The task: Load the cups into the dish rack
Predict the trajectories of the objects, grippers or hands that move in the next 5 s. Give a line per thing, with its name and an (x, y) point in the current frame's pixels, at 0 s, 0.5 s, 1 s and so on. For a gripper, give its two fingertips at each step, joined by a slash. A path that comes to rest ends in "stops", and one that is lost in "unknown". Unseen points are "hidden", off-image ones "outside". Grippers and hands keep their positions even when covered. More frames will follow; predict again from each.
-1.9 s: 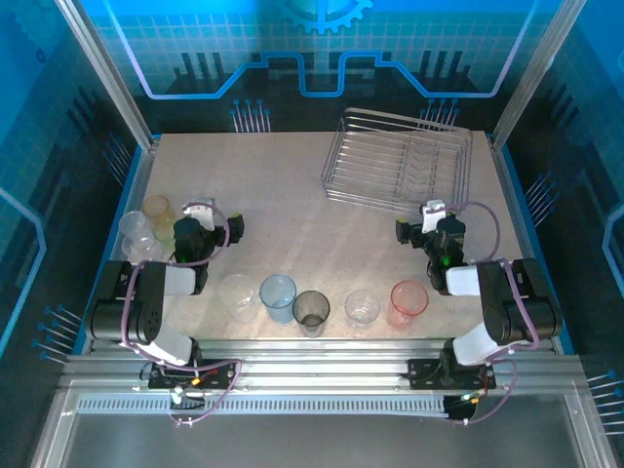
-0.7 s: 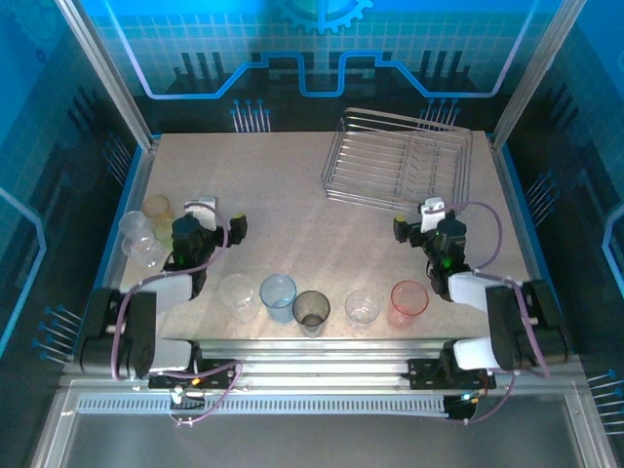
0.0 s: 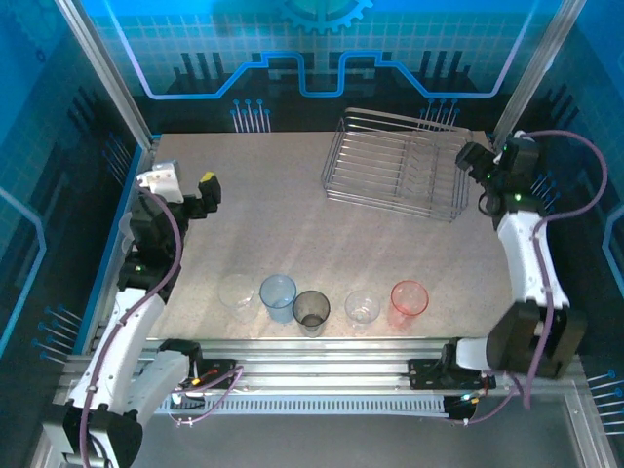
metal wire dish rack: (398, 164) (398, 164) (398, 164) (397, 164) (393, 163) (367, 176) (355, 186) (343, 195) (331, 204) stops
robot's left gripper: (167, 178)/(208, 174) (178, 198)/(216, 194) (189, 206)/(225, 202) (192, 207)/(228, 203) (195, 208)/(230, 204) (194, 211)/(230, 208) (191, 214)/(227, 211) (187, 219)/(224, 217) (184, 230)/(221, 226) (186, 253)/(221, 244) (185, 256)/(220, 247)
robot's right gripper: (469, 152)/(497, 171) (456, 170)/(479, 187) (451, 178)/(472, 195) (455, 166)/(471, 177) (457, 169)/(464, 172) (433, 178)/(434, 179) (409, 196)/(411, 196) (399, 203)/(405, 204) (387, 205)/(408, 206) (341, 236)/(361, 232) (296, 268)/(312, 255)

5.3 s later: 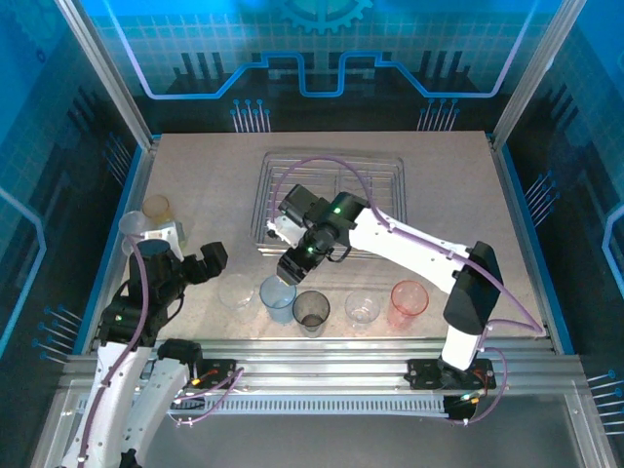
clear plastic cup: (239, 296) (239, 296) (239, 296) (238, 294) (236, 286) (275, 218) (294, 186) (306, 168) (295, 180) stops
robot's left gripper: (184, 256)/(219, 247) (170, 262)/(207, 250) (140, 274)/(178, 254) (132, 278)/(170, 255) (134, 274)/(171, 253) (159, 244)/(194, 236) (239, 196)/(253, 201) (271, 187)/(277, 192) (274, 183)/(278, 189) (274, 184)/(277, 191) (276, 187)/(278, 190)
robot's right gripper: (286, 277)/(301, 261) (251, 284)/(262, 267) (241, 286)/(251, 272) (243, 275)/(245, 273) (242, 268)/(243, 267) (290, 198)/(291, 198) (347, 167)/(347, 167) (345, 161)/(345, 161) (319, 176)/(319, 176) (319, 173)/(319, 173) (319, 171)/(319, 171)

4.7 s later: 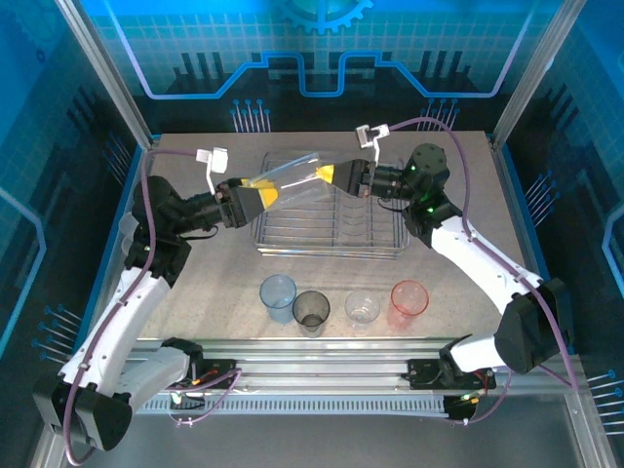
metal wire dish rack: (331, 204) (331, 204) (331, 204) (331, 204) (331, 204) (325, 208) (322, 215) (325, 219) stops
clear plastic cup: (292, 180) (292, 182) (265, 190) (248, 199) (262, 198) (265, 191) (267, 192) (271, 191) stops
robot's left gripper: (274, 185)/(277, 192) (276, 191)/(280, 194) (240, 201)/(258, 195) (224, 207)/(245, 200) (240, 200)/(263, 197) (245, 191)/(268, 190) (247, 193)/(270, 194) (255, 183)/(277, 186) (260, 188)/(281, 191) stops
robot's right gripper: (320, 172)/(320, 172) (318, 176)/(318, 176) (337, 195)/(349, 197) (370, 219)/(390, 217) (398, 233)/(412, 231) (402, 237)/(404, 237) (403, 242)/(405, 242) (405, 250)/(411, 249) (404, 252)/(423, 250) (418, 242)/(441, 242) (429, 246)/(453, 246)

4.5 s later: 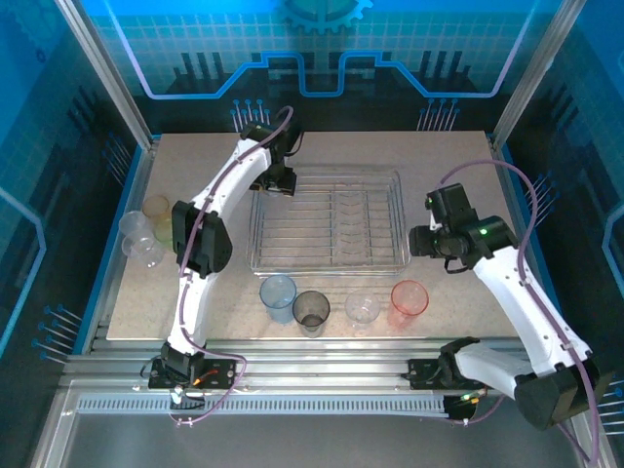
blue plastic cup: (279, 297) (279, 297) (279, 297) (279, 297) (279, 297) (279, 297) (278, 297) (277, 296) (276, 296) (278, 276) (315, 231)
robot's left gripper: (263, 190)/(283, 194) (262, 190)/(283, 193) (252, 185)/(286, 191) (231, 165)/(270, 169) (206, 213)/(246, 214) (197, 236)/(236, 232) (195, 250)/(233, 243) (193, 256)/(231, 248) (192, 258)/(230, 250) (194, 247)/(229, 238) (239, 216)/(264, 219)
robot's right gripper: (418, 242)/(440, 242) (428, 246)/(453, 246) (438, 252)/(467, 253) (426, 254)/(452, 256) (366, 255)/(388, 250) (313, 275)/(334, 264) (284, 283)/(297, 273) (289, 288)/(296, 281) (291, 281)/(291, 281) (291, 264)/(291, 263) (350, 221)/(351, 221)

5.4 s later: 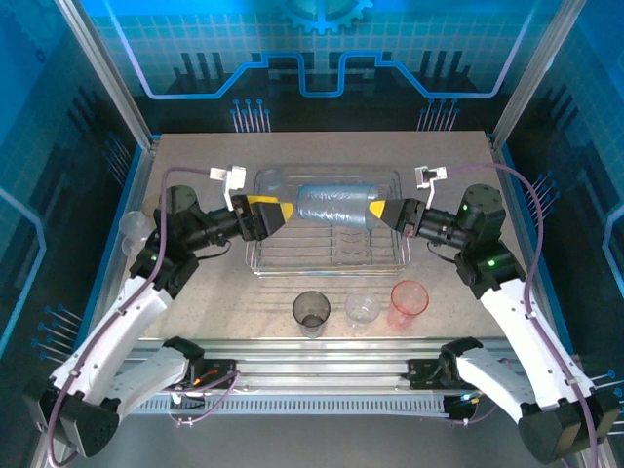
blue plastic cup: (338, 205) (331, 201) (328, 204) (326, 208) (311, 202) (281, 209) (275, 220) stops
robot's left gripper: (277, 200)/(292, 207) (294, 199)/(302, 206) (300, 202)/(305, 207) (301, 204)/(305, 207) (279, 202)/(294, 202) (251, 205)/(276, 204) (252, 212)/(277, 216) (254, 209)/(278, 216) (256, 208)/(279, 215) (250, 205)/(283, 217) (242, 189)/(279, 197)
robot's right gripper: (373, 205)/(373, 205) (366, 201)/(366, 201) (356, 204)/(356, 204) (354, 204)/(354, 204) (380, 208)/(389, 213) (427, 226)/(440, 232) (429, 233)/(443, 239) (431, 236)/(446, 242) (433, 237)/(449, 244) (427, 233)/(444, 241) (416, 233)/(433, 240)

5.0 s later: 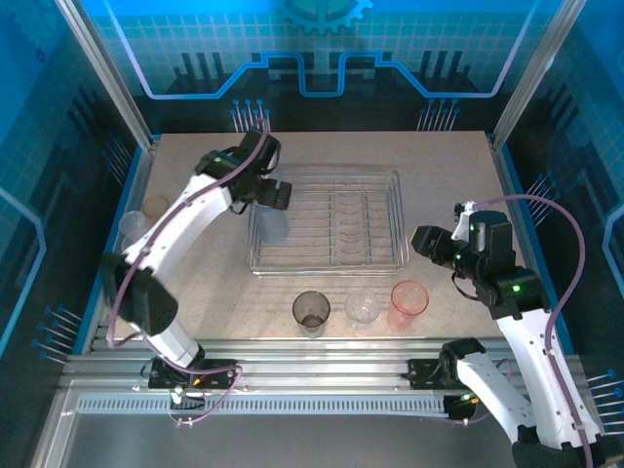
smoky gray plastic cup: (311, 313) (311, 313) (311, 313) (310, 312) (309, 311) (311, 302) (327, 260) (331, 235) (326, 227) (324, 226) (316, 224)
robot's left gripper: (242, 190)/(279, 198) (210, 217)/(249, 222) (204, 232)/(242, 234) (204, 240)/(241, 239) (205, 240)/(242, 239) (213, 238)/(248, 238) (265, 224)/(287, 236) (286, 225)/(302, 238) (299, 225)/(311, 238) (304, 227)/(311, 235) (298, 225)/(307, 233)
robot's right gripper: (417, 233)/(433, 240) (382, 236)/(397, 238) (332, 272)/(349, 266) (316, 296)/(331, 286) (319, 304)/(326, 299) (320, 291)/(320, 291) (353, 252)/(353, 252) (357, 232)/(357, 231) (353, 223)/(353, 223) (347, 223)/(347, 223) (345, 230)/(348, 229)

